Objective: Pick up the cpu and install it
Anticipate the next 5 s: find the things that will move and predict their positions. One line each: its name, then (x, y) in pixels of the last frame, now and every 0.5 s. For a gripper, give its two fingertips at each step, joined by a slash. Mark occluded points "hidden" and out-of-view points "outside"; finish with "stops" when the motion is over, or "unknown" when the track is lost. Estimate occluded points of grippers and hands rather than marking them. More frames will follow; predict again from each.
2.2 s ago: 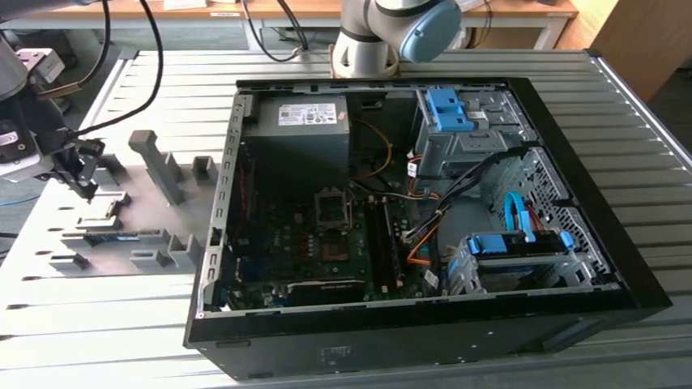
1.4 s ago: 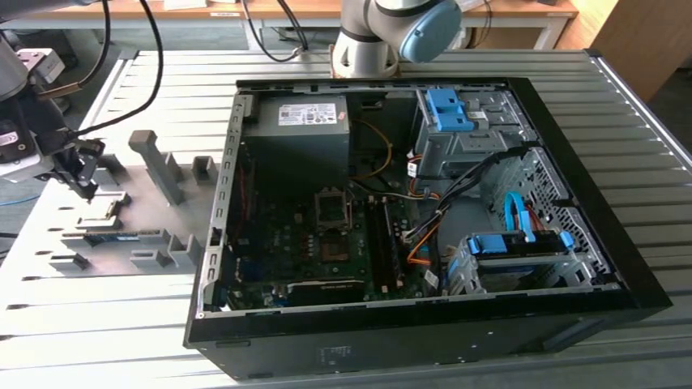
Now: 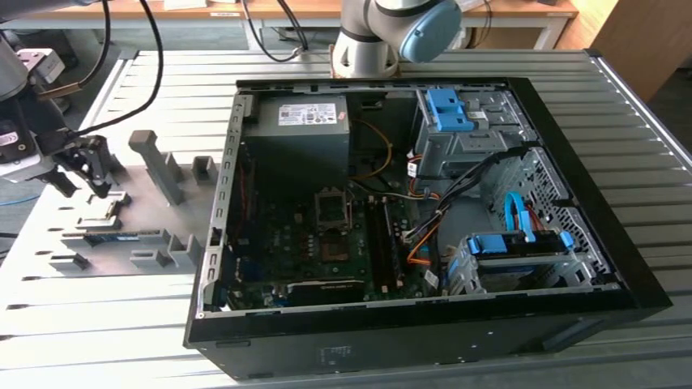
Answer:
gripper: (105, 196)/(78, 197) (108, 196)/(78, 197) (110, 195)/(80, 196) (110, 196)/(81, 198) (113, 200)/(83, 202) (115, 202)/(86, 204) (116, 205)/(87, 207) stops

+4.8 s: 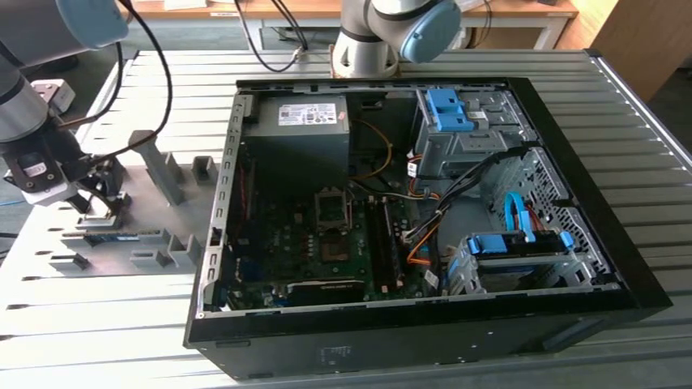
silver square CPU: (99, 210) (99, 210) (99, 210) (99, 210) (99, 210) (99, 210) (99, 210) (98, 209) (96, 206) (89, 198) (81, 190)
gripper: (118, 210)/(90, 212) (118, 210)/(90, 212) (118, 211)/(90, 213) (118, 211)/(90, 213) (118, 211)/(90, 213) (117, 211)/(92, 213) (117, 211)/(92, 213) (117, 211)/(92, 213) (115, 209)/(90, 211) (108, 201)/(83, 203) (100, 192)/(74, 194)

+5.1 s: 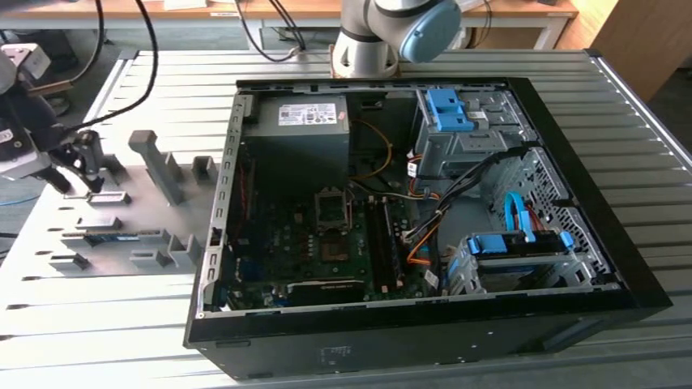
silver square CPU: (79, 188) (69, 178) (58, 167) (46, 155) (35, 143) (21, 130) (8, 118) (5, 112) (9, 111) (12, 110) (26, 110)
gripper: (99, 191)/(72, 192) (90, 181)/(63, 183) (81, 170)/(52, 172) (71, 159)/(41, 161) (60, 147)/(30, 149) (49, 134)/(17, 136) (37, 120)/(3, 122) (34, 116)/outside (34, 116)/outside (43, 116)/(9, 118) (64, 115)/(30, 117)

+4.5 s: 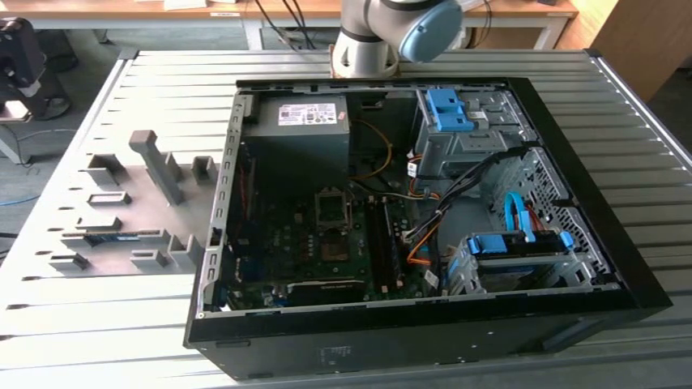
silver square CPU: (12, 110) (26, 110) (40, 110) (54, 109) (68, 109) (77, 109) (85, 108) (93, 108) (103, 108) (113, 108) (123, 108)
gripper: (43, 116)/(9, 118) (64, 115)/(30, 117) (76, 115)/(43, 117) (87, 115)/(53, 117) (95, 114)/(62, 116) (104, 114)/(70, 116) (111, 114)/(78, 116) (118, 114)/(85, 116) (124, 113)/(91, 115) (133, 113)/(100, 115) (144, 113)/(111, 115)

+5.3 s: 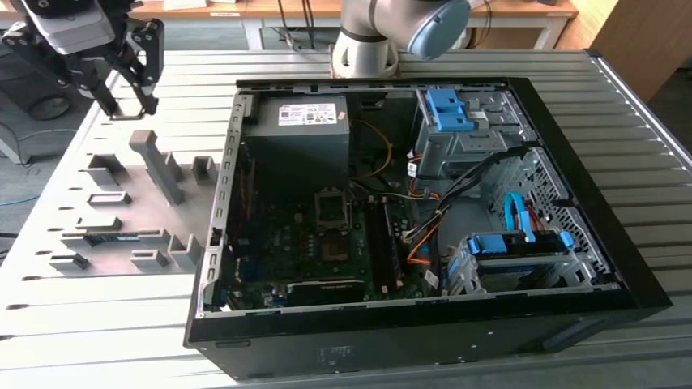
silver square CPU: (129, 108) (143, 108) (157, 108) (172, 107) (186, 107) (201, 107) (216, 107) (230, 106) (245, 106) (259, 106) (272, 106)
gripper: (151, 113)/(118, 115) (164, 112)/(131, 114) (177, 112)/(144, 114) (191, 112)/(158, 114) (207, 111)/(174, 113) (218, 109)/(186, 110) (230, 109)/(198, 110) (245, 109)/(213, 110) (263, 109)/(231, 110) (279, 109)/(247, 110) (291, 108)/(260, 110)

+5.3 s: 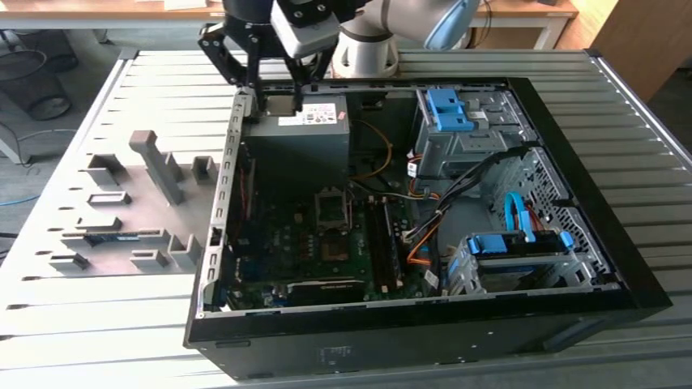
silver square CPU: (280, 106) (291, 106) (300, 108) (305, 113) (313, 120) (323, 129) (327, 133) (331, 138) (334, 143) (338, 148) (339, 151)
gripper: (297, 108)/(266, 109) (308, 108)/(277, 109) (316, 109)/(286, 110) (322, 115)/(290, 116) (329, 122)/(298, 124) (340, 130)/(309, 131) (349, 136)/(317, 137) (351, 142)/(320, 143) (353, 147)/(321, 148) (354, 150)/(322, 151) (355, 152)/(324, 154)

